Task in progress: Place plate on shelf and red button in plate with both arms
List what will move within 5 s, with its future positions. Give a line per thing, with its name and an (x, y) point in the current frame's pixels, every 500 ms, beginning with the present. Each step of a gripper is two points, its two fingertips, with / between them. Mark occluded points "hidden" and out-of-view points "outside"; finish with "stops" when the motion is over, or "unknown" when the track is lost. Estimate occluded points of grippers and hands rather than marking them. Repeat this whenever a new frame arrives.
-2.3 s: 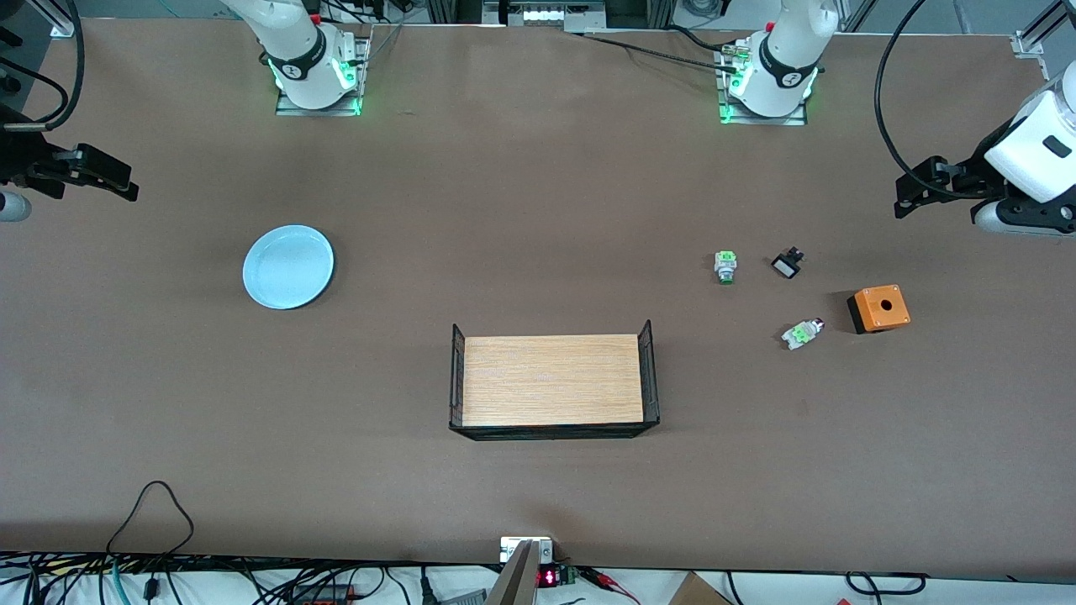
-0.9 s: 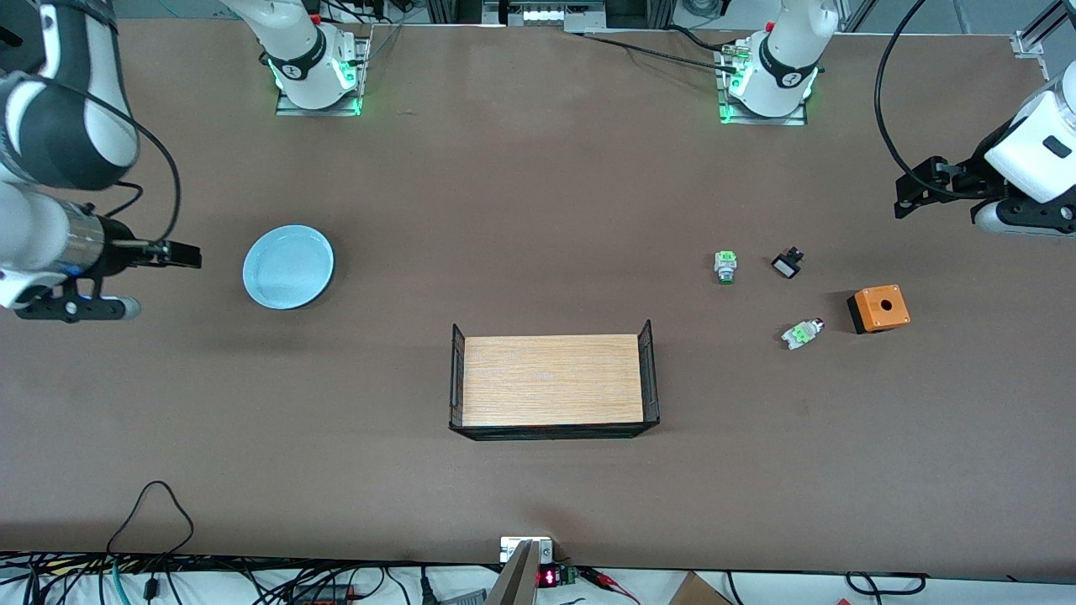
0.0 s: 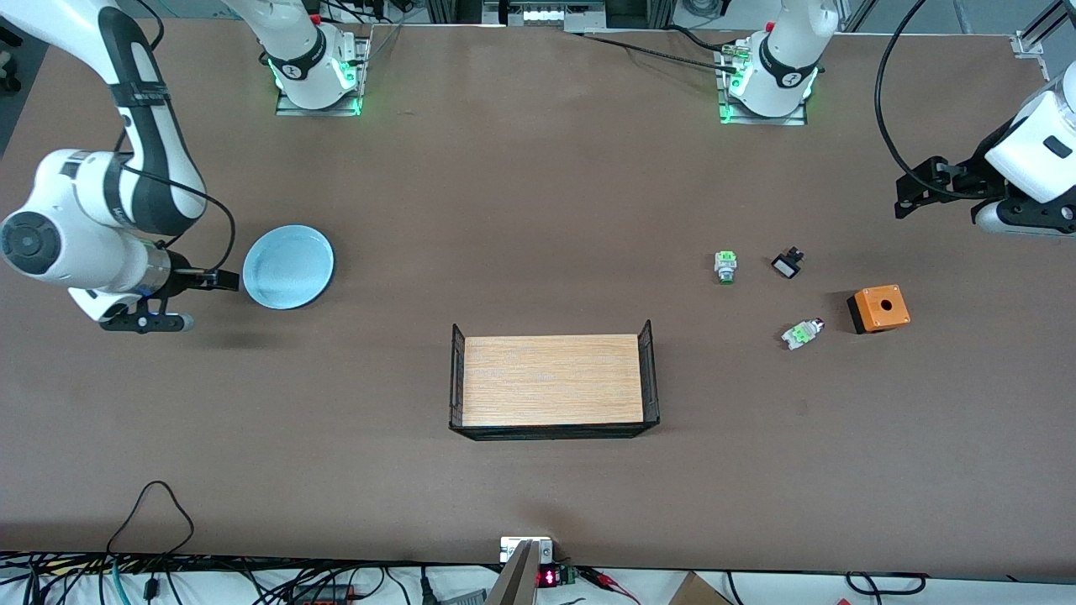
light blue plate: (288, 267) (288, 267) (288, 267) (288, 267) (282, 266) (275, 265) (281, 264) (318, 264) (382, 262) (437, 254) (488, 275)
robot's right gripper: (185, 284)/(233, 285) (211, 279)/(255, 277) (219, 270)/(261, 264) (228, 269)/(263, 264) (244, 266)/(247, 266) (239, 263)/(240, 263) (223, 261)/(224, 261) (267, 247)/(268, 247) (335, 228)/(336, 229) (395, 212)/(396, 213) (453, 228)/(454, 229)

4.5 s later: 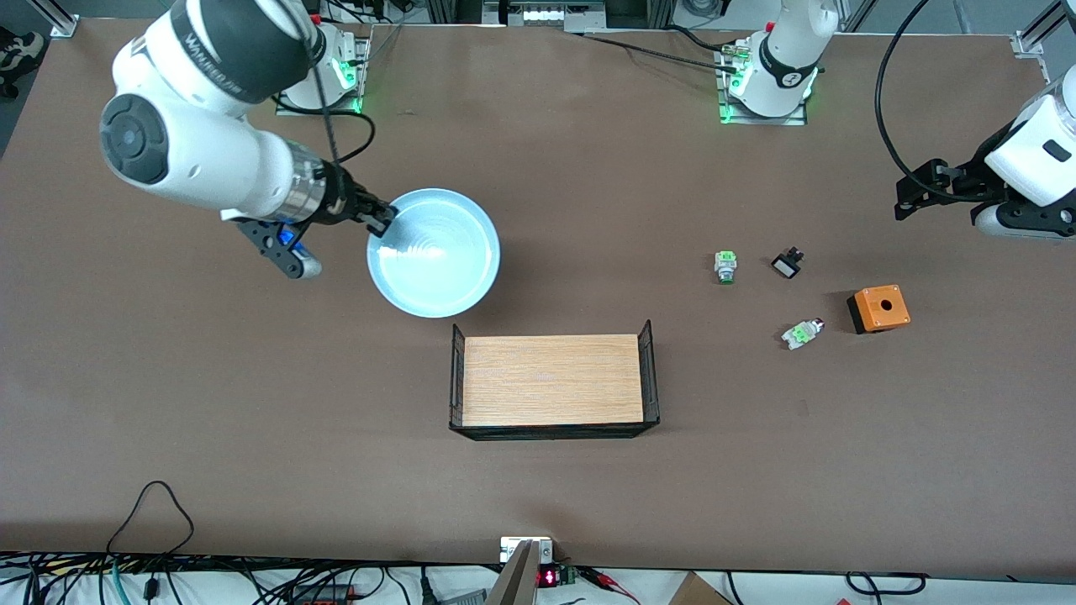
light blue plate: (434, 252) (486, 273) (511, 300) (528, 322) (538, 339) (533, 350) (533, 357) (537, 361) stops
robot's right gripper: (391, 212)/(392, 214) (449, 226)/(450, 227) (484, 257)/(485, 258) (498, 275)/(499, 276) (508, 292)/(509, 293) (501, 302)/(502, 303) (507, 323)/(508, 324) (511, 325)/(512, 327) (514, 325)/(516, 327) (499, 307)/(520, 334) (412, 261)/(450, 293)

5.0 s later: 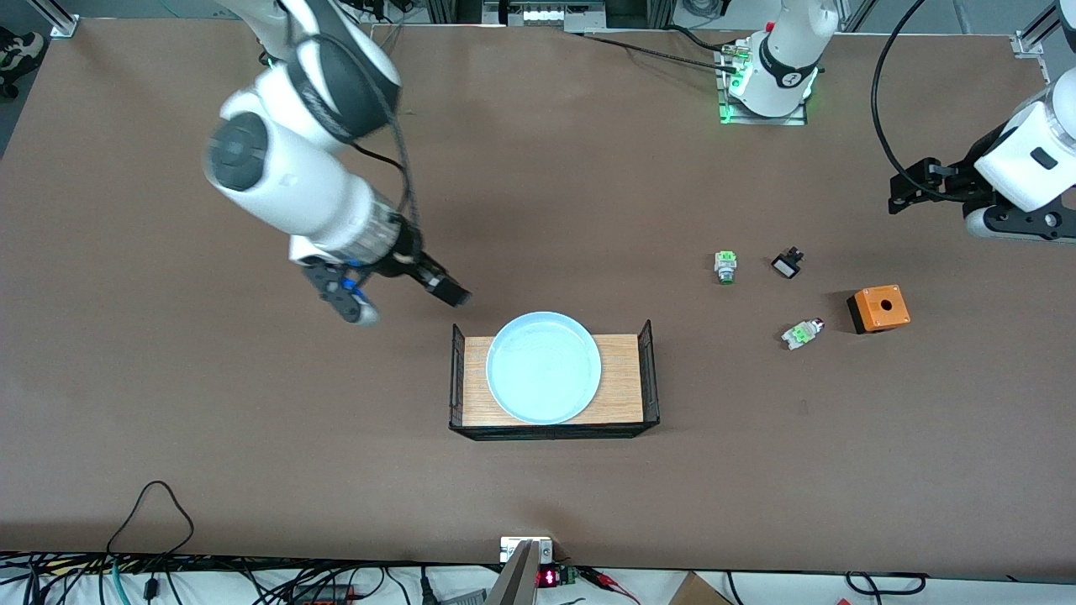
red button with white and green body: (802, 333) (802, 333) (802, 333) (802, 333) (802, 333) hidden hidden (799, 334) hidden hidden (731, 315)
robot's left gripper: (891, 207)/(959, 213) (861, 215)/(923, 221) (824, 257)/(872, 276) (832, 321)/(870, 355) (802, 317)/(833, 351) (790, 315)/(818, 350) (790, 314)/(815, 347) (794, 322)/(805, 338) (804, 320)/(815, 337) (804, 316)/(815, 336) (739, 300)/(757, 320)
robot's right gripper: (425, 264)/(461, 297) (309, 244)/(359, 265) (223, 246)/(282, 265) (108, 260)/(173, 271) (89, 252)/(154, 260) (93, 225)/(159, 232) (91, 207)/(157, 210) (81, 194)/(148, 198) (89, 176)/(155, 180) stops

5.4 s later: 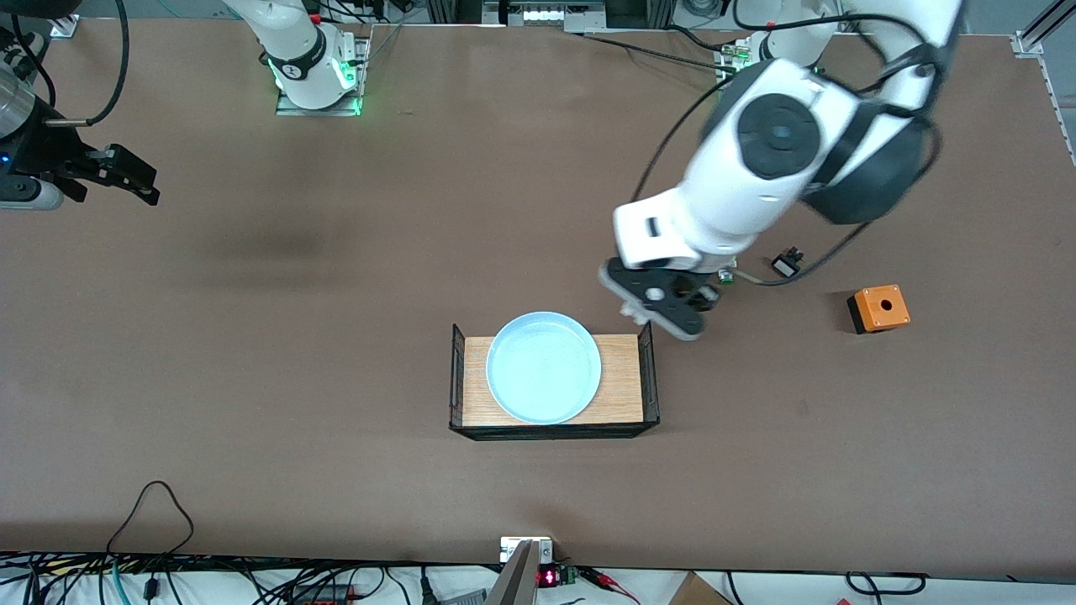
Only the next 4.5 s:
red button with white and green body: (642, 306) hidden hidden (561, 370) stops
robot's left gripper: (637, 288)/(660, 304) (584, 346)/(606, 360) (555, 349)/(576, 362) (549, 358)/(569, 370) (542, 357)/(582, 381) (596, 337)/(647, 364) (733, 271)/(794, 290) (849, 260)/(921, 267) (909, 232)/(980, 236) (892, 225)/(961, 229)

